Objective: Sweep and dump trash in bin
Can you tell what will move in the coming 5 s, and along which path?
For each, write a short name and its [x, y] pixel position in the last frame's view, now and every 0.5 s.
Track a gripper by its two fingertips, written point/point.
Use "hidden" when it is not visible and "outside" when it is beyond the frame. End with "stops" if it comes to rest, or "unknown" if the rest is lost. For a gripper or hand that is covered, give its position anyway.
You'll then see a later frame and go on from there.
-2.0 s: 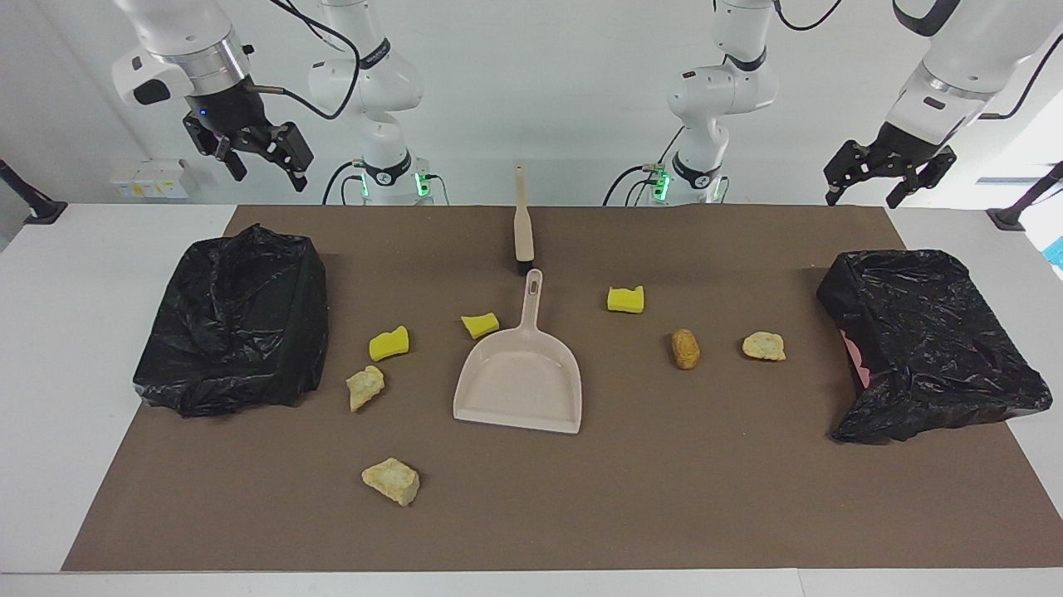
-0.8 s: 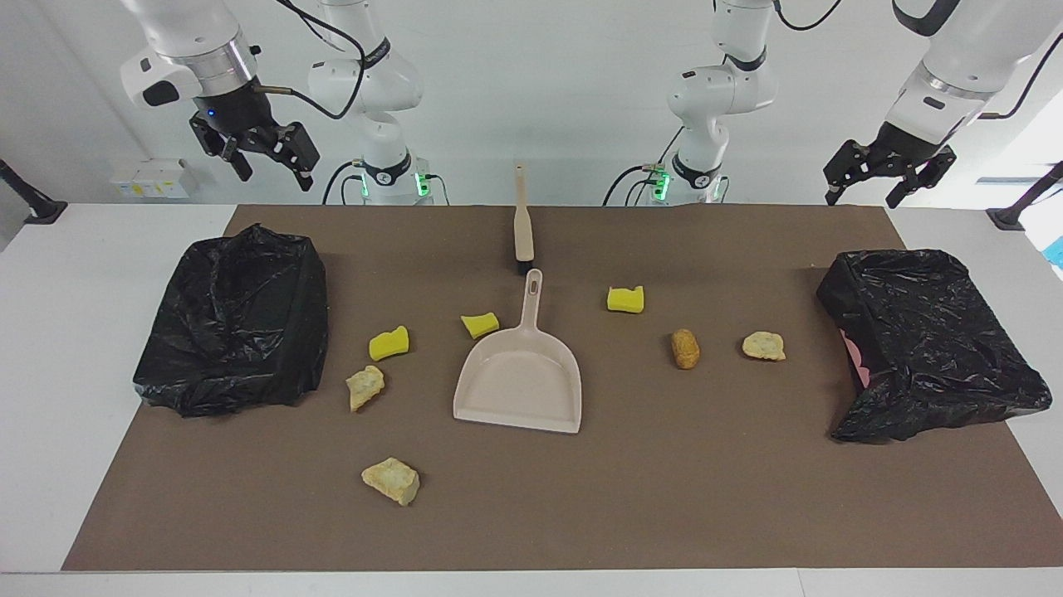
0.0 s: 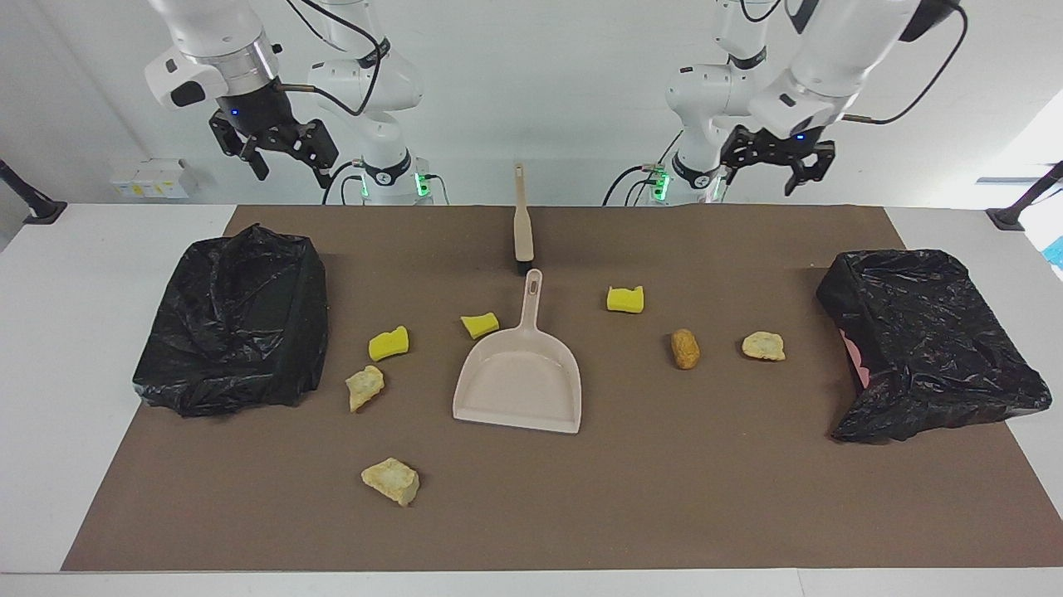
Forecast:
beige dustpan: [520, 373] [520, 373] [520, 373] [520, 373] [520, 373] [520, 373] [517, 375] [529, 383] [522, 364] [532, 345] [531, 326]
beige hand brush: [523, 227] [523, 227] [523, 227] [523, 227] hidden hidden hidden [548, 235] [598, 263] [674, 294] [746, 318]
robot's left gripper: [733, 182]/[788, 191] [615, 184]/[662, 192] [556, 187]/[597, 191] [509, 187]/[546, 190] [501, 199]/[537, 200] [503, 197]/[528, 197] [513, 199]/[525, 198] [531, 202]/[541, 200] [575, 226]/[585, 223] [641, 265]/[651, 260] [712, 286]/[723, 281]
robot's right gripper: [265, 176]/[323, 183] [304, 193]/[362, 199] [404, 246]/[458, 255] [473, 286]/[521, 296] [497, 292]/[539, 300] [509, 293]/[545, 298] [522, 297]/[537, 299] [505, 305]/[521, 303] [464, 300]/[479, 293] [457, 295]/[468, 284] [451, 297]/[457, 284]

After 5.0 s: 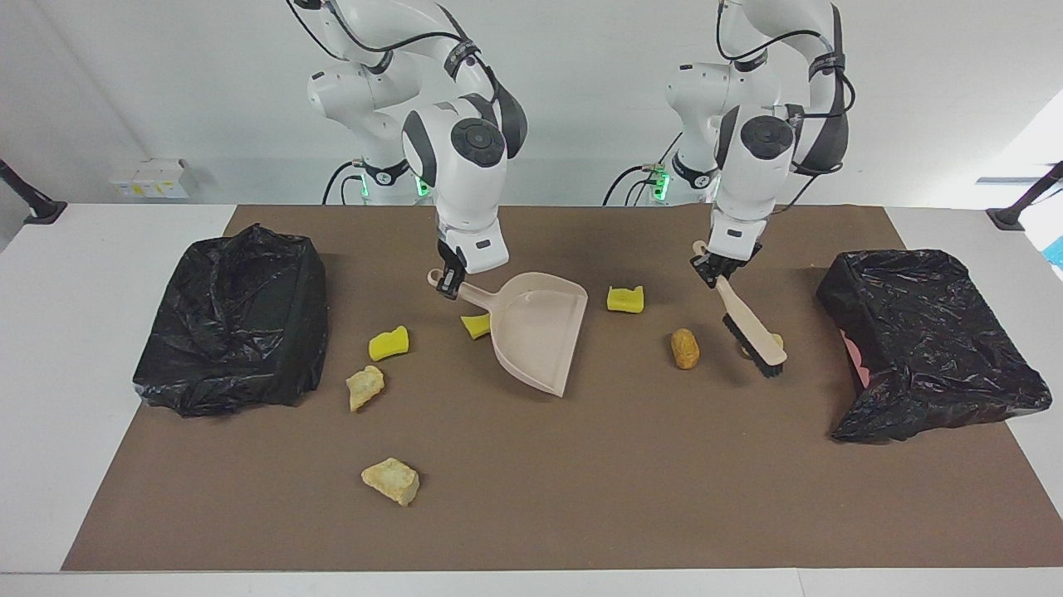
beige dustpan: [531, 327] [531, 315] [533, 315] [533, 315] [533, 316] [529, 319] [527, 321] [524, 319] [522, 314] [515, 313] [509, 314]
beige hand brush: [746, 318] [788, 318] [784, 318] [716, 322] [640, 309] [578, 288] [597, 275] [616, 254] [599, 242] [581, 264] [558, 284]
yellow sponge piece: [625, 300] [625, 300] [625, 300] [625, 300] [615, 292] [581, 261] [581, 259] [580, 259] [580, 259] [568, 283] [544, 302]
orange-brown nugget: [684, 348] [684, 348] [684, 348] [678, 347] [618, 342] [554, 327] [549, 331] [547, 328] [543, 319] [535, 316] [527, 321]
pale oval scrap: [764, 347] [764, 347] [764, 342] [700, 331] [621, 314] [550, 302] [546, 304] [543, 303] [537, 295] [529, 292] [516, 293]
robot's left gripper: [711, 286]/[722, 281] [761, 283]/[772, 280] [761, 284]/[772, 282] [703, 284]/[714, 283] [626, 272]/[637, 272] [558, 247]/[569, 247] [583, 244]/[594, 241] [584, 214]/[593, 208] [561, 208]/[568, 201] [548, 248]/[555, 242] [517, 264]/[524, 260]
robot's right gripper: [451, 297]/[457, 284] [457, 307]/[458, 294] [460, 315]/[459, 303] [459, 316]/[458, 303] [458, 317]/[458, 304] [455, 318]/[455, 305] [451, 321]/[452, 308] [452, 322]/[451, 309] [453, 322]/[449, 309] [447, 325]/[444, 312] [433, 329]/[430, 316]

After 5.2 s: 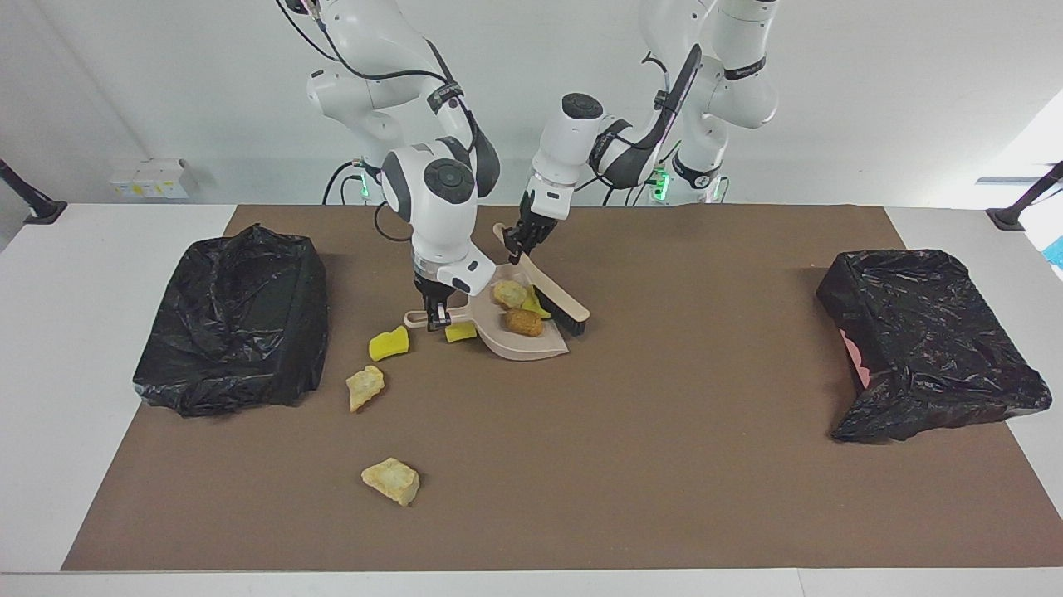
beige dustpan: [507, 315] [505, 319] [502, 325] [492, 331] [416, 314] [313, 283] [229, 266] [196, 275] [192, 281] [195, 277] [199, 271]
beige hand brush: [548, 287] [552, 294] [571, 297] [569, 284] [548, 259] [544, 252] stops
yellow sponge piece: [531, 305] [518, 315] [523, 320] [515, 327] [439, 309] [331, 279] [243, 263] [211, 272] [216, 281] [244, 287] [276, 294]
orange-brown nugget: [523, 323] [512, 342] [507, 350] [491, 359] [413, 344] [304, 310] [214, 290] [177, 296] [168, 300] [208, 307] [259, 317]
pale oval scrap: [510, 294] [491, 305] [493, 310] [485, 315] [411, 301] [308, 272] [223, 254] [190, 260] [195, 261] [227, 261] [262, 264]
robot's left gripper: [512, 263]/[520, 260] [514, 265]/[522, 261] [546, 270]/[555, 266] [550, 254]/[560, 252] [531, 227]/[542, 226] [525, 219]/[535, 217] [524, 222]/[538, 220] [531, 243]/[568, 234] [579, 288]/[616, 277] [637, 322]/[679, 315] [704, 317]/[753, 319]
robot's right gripper: [433, 329]/[430, 316] [430, 330]/[427, 317] [424, 336]/[423, 322] [410, 334]/[412, 320] [333, 324]/[338, 309] [212, 291]/[217, 278] [122, 260]/[131, 248] [80, 256]/[90, 244] [79, 248]/[90, 235] [91, 229]/[102, 217] [104, 221]/[114, 208]

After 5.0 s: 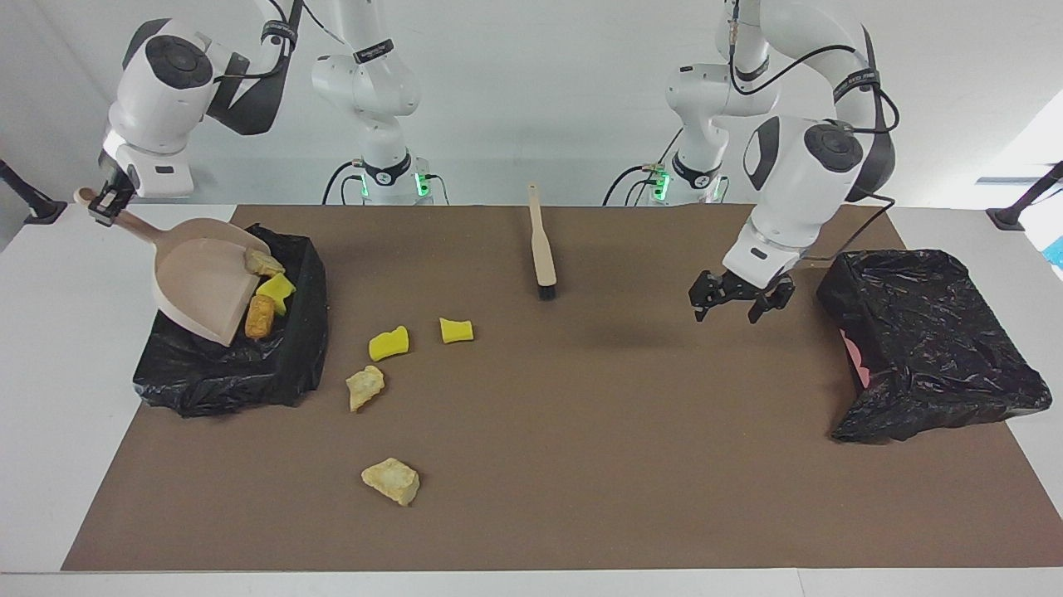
beige dustpan: [199, 272] [183, 240] [190, 245] [252, 274] [346, 319] [428, 373] [516, 420] [553, 421] stops
orange-brown nugget: [259, 317] [270, 330] [242, 346] stops
robot's left gripper: [703, 317]/[752, 319] [749, 287]/[804, 294] [772, 267]/[829, 272] [783, 265]/[839, 269] [796, 248]/[852, 250] [802, 220]/[861, 222] [810, 214]/[868, 215] [808, 224]/[868, 229] [795, 230]/[853, 238] [770, 241]/[827, 251] [748, 263]/[804, 272]
robot's right gripper: [103, 221]/[114, 209] [81, 181]/[93, 169] [65, 169]/[78, 157] [147, 208]/[162, 198] [267, 244]/[285, 237] [375, 283]/[396, 280] [490, 326]/[508, 324] [540, 330]/[557, 330] [546, 331]/[562, 331] [542, 330]/[563, 330] [517, 293]/[568, 295]

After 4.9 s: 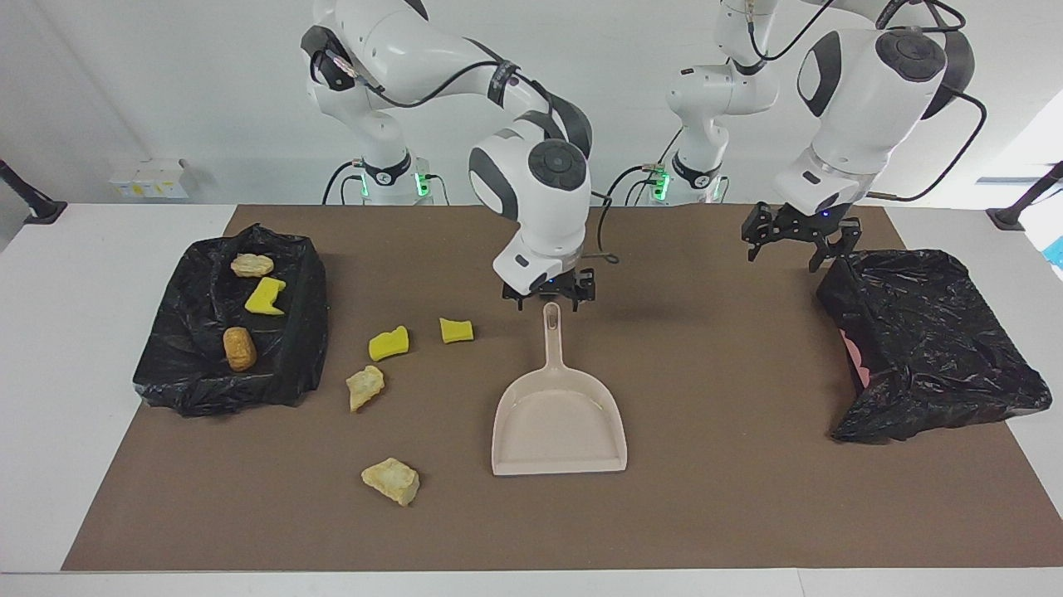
beige dustpan: [558, 416] [558, 416] [558, 416] [558, 416] [559, 417] [560, 418] [582, 429] [615, 439] [648, 430] [652, 412] [632, 384]
beige hand brush: hidden [543, 250] [543, 250] [543, 250] [543, 250] [543, 250] [543, 250] [543, 250] [540, 245] [520, 239] [444, 251]
robot's left gripper: [753, 259]/[809, 268] [691, 288]/[744, 296] [602, 316]/[651, 321] [550, 324]/[597, 328] [541, 338]/[586, 339] [552, 347]/[569, 347] [571, 354]/[587, 355] [627, 363]/[642, 367] [683, 357]/[697, 365] [707, 357]/[718, 369] [696, 352]/[703, 366]
robot's right gripper: [522, 305]/[571, 306] [490, 228]/[542, 233] [477, 208]/[528, 209] [481, 187]/[526, 188] [497, 193]/[538, 192] [514, 195]/[549, 192] [523, 208]/[555, 205] [526, 208]/[551, 206] [530, 200]/[541, 199] [517, 193]/[528, 193] [453, 203]/[464, 207]

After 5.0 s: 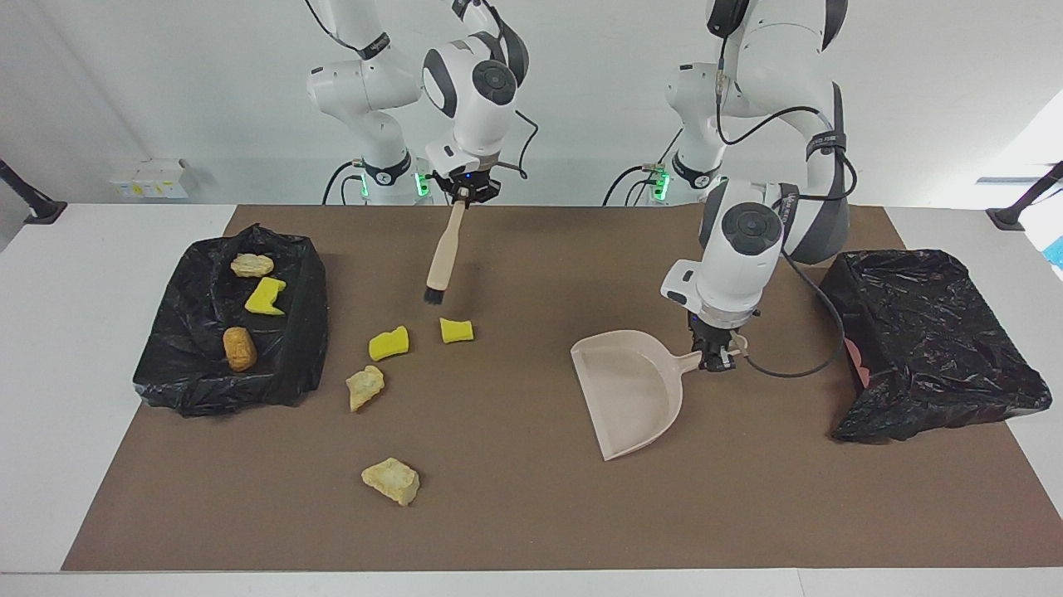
beige dustpan: [633, 385] [579, 354] [559, 337] [551, 330] stops
beige hand brush: [445, 250] [372, 296] [336, 335] [345, 344] [410, 331] [475, 311] [498, 304] [447, 347] [367, 412] [339, 465] [380, 473]
yellow sponge wedge: [457, 330] [457, 330] [457, 330] [457, 330] [472, 326] [538, 306] [551, 304] stops
rounded yellow sponge piece: [389, 343] [389, 343] [389, 343] [396, 341] [439, 329] [504, 306] [521, 302] stops
pale angular scrap: [364, 386] [364, 386] [364, 386] [375, 385] [433, 374] [503, 354] [536, 348] [546, 347] stops
robot's left gripper: [697, 352]/[703, 366] [641, 328]/[645, 341] [614, 308]/[618, 320] [609, 298]/[614, 309] stops
robot's right gripper: [454, 202]/[465, 206] [381, 239]/[393, 243] [335, 275]/[348, 277] [342, 284]/[355, 286] [407, 271]/[420, 272] [468, 251]/[480, 249] [499, 238]/[511, 236] [432, 278]/[446, 276] [346, 341]/[361, 339] [313, 393]/[329, 389] [347, 403]/[362, 398]

